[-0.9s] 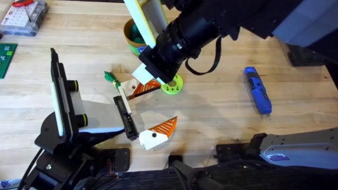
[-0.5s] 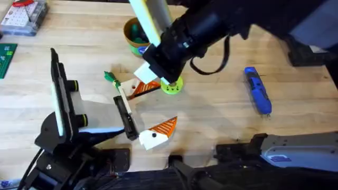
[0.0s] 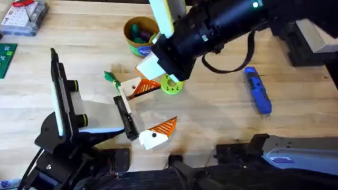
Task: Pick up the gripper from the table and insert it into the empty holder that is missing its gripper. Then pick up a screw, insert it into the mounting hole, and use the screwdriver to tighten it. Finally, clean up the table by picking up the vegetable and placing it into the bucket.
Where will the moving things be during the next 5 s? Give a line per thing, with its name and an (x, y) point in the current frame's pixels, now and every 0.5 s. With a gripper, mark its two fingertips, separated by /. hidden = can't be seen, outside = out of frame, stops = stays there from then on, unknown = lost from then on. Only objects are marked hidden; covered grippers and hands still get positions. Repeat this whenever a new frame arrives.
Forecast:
right gripper: (147, 79)/(150, 80) (147, 80)/(149, 81) (145, 82)/(147, 84) (142, 85)/(144, 86) (141, 85)/(143, 87) (140, 85)/(143, 87) (140, 86)/(142, 87) (139, 86)/(141, 88) (138, 88)/(139, 88) (136, 90)/(136, 88) (135, 91)/(134, 89)

